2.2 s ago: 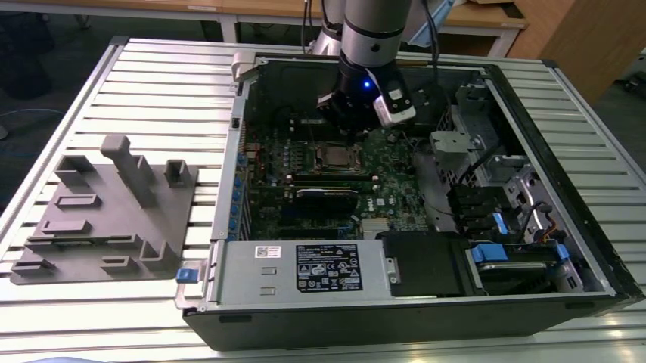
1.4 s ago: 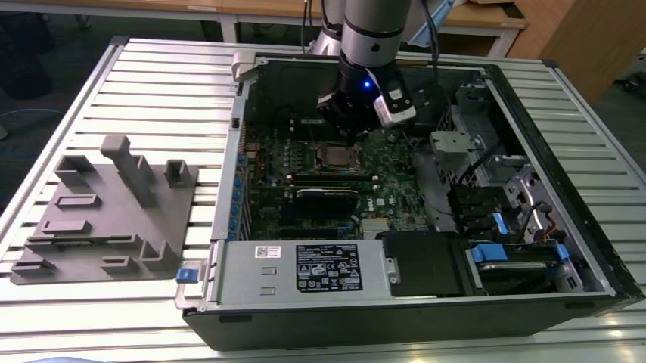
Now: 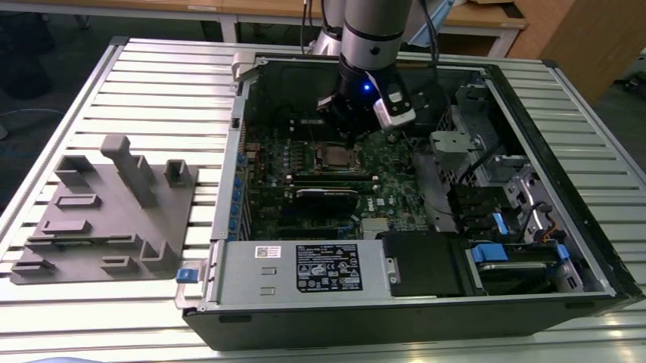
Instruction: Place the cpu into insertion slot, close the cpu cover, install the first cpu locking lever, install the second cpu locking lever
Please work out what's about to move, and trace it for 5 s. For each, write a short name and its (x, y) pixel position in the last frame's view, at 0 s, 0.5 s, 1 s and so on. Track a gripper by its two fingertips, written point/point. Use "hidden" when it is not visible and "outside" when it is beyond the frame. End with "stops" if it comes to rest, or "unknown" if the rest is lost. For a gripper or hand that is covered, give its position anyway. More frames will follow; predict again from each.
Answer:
gripper: (350, 145)/(350, 145) (350, 147)/(350, 147) (350, 150)/(350, 150) (350, 150)/(350, 150) (350, 151)/(350, 151) (351, 153)/(350, 153) (350, 154)/(350, 154) (341, 155)/(341, 155) (336, 155)/(336, 155) stops

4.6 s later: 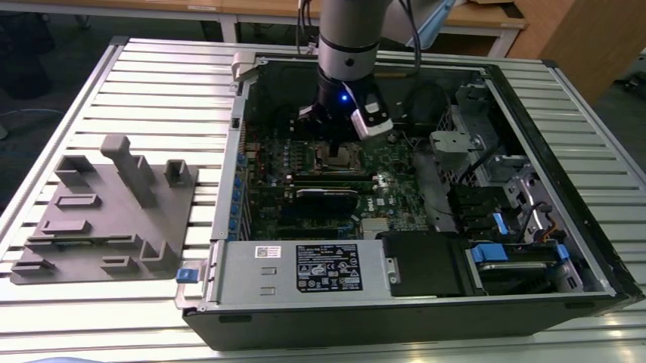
gripper: (335, 153)/(334, 153) (333, 153)/(333, 153) (331, 152)/(331, 152) (326, 153)/(326, 153) (324, 155)/(324, 155) stops

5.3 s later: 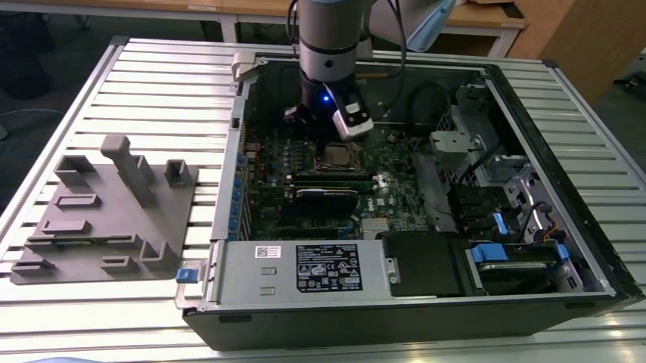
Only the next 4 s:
metal cpu socket cover: (318, 152) (323, 153) (330, 155) (334, 156) stops
gripper: (321, 153)/(321, 153) (322, 152)/(321, 152) (327, 152)/(327, 152) (333, 152)/(332, 152) (335, 150)/(335, 150) stops

